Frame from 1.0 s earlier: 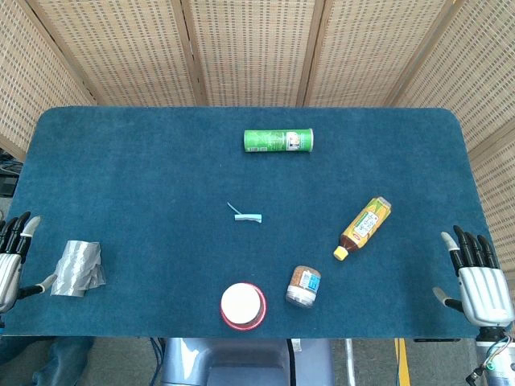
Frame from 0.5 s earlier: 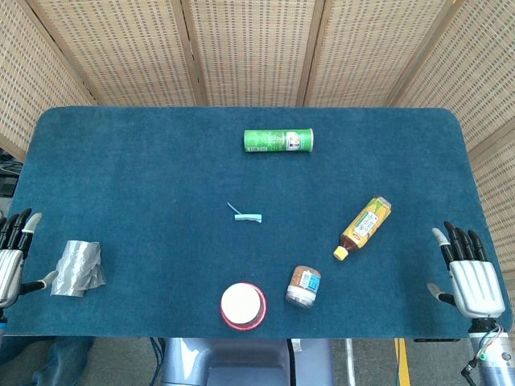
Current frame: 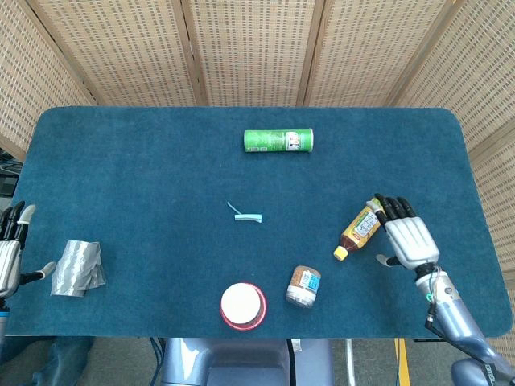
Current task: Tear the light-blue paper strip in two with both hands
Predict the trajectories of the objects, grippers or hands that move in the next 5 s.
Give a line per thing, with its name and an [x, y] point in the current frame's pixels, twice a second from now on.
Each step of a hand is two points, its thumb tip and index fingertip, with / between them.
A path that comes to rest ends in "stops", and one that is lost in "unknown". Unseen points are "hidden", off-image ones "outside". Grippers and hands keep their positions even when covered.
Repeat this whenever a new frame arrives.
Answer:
light-blue paper strip (longer piece): [248, 217] [248, 217] [248, 217] [248, 217] [248, 217] [248, 217] [247, 218] [244, 223] [237, 222] [234, 231] [229, 232]
light-blue paper strip (shorter piece): [234, 209] [234, 209] [234, 209] [234, 209] [234, 209] [234, 209] [233, 210] [229, 218] [220, 216] [214, 230] [211, 228]
left robot hand: [55, 264]/[34, 206] [50, 259]/[27, 202] [47, 256]/[23, 198] [45, 255]/[19, 198] [44, 255]/[17, 198] [44, 255]/[18, 198] [45, 256]/[19, 198] [47, 257]/[21, 199] [57, 248]/[41, 189] [127, 213]/[138, 175] [157, 219]/[165, 193]
right robot hand: [377, 257]/[368, 203] [319, 238]/[310, 201] [283, 229]/[275, 205] [272, 226]/[267, 206] [264, 224]/[260, 209] [262, 223]/[258, 211] [260, 221]/[257, 215] [257, 222]/[255, 217] [252, 223]/[250, 218] [249, 230]/[246, 224] [244, 232]/[242, 226]

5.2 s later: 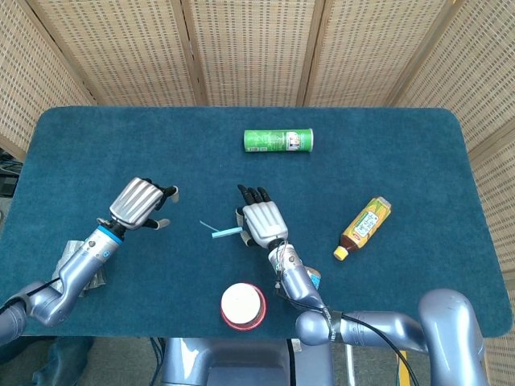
light-blue paper strip (longer piece): [227, 232] [228, 236] [228, 232] [229, 232] [228, 231] [229, 230] [230, 230] [235, 228] [243, 223] [247, 226] [240, 225]
light-blue paper strip (shorter piece): [209, 227] [209, 232] [210, 226] [210, 228] [211, 226] [211, 227] [211, 229] [207, 228] [188, 221] [162, 219] [152, 221]
left robot hand: [169, 222]/[176, 200] [182, 228]/[194, 209] [189, 230]/[201, 211] [197, 230]/[209, 214] [205, 230]/[214, 219] [209, 231]/[212, 225] [210, 231]/[210, 228] [205, 229]/[205, 225] [186, 221]/[185, 218] [155, 221]/[164, 192] [117, 222]/[123, 170]
right robot hand: [242, 232]/[241, 227] [242, 233]/[240, 228] [243, 231]/[242, 226] [244, 231]/[242, 225] [243, 231]/[242, 225] [243, 230]/[242, 224] [244, 229]/[243, 223] [249, 226]/[247, 221] [257, 224]/[255, 218] [262, 226]/[259, 209] [292, 221]/[286, 180]

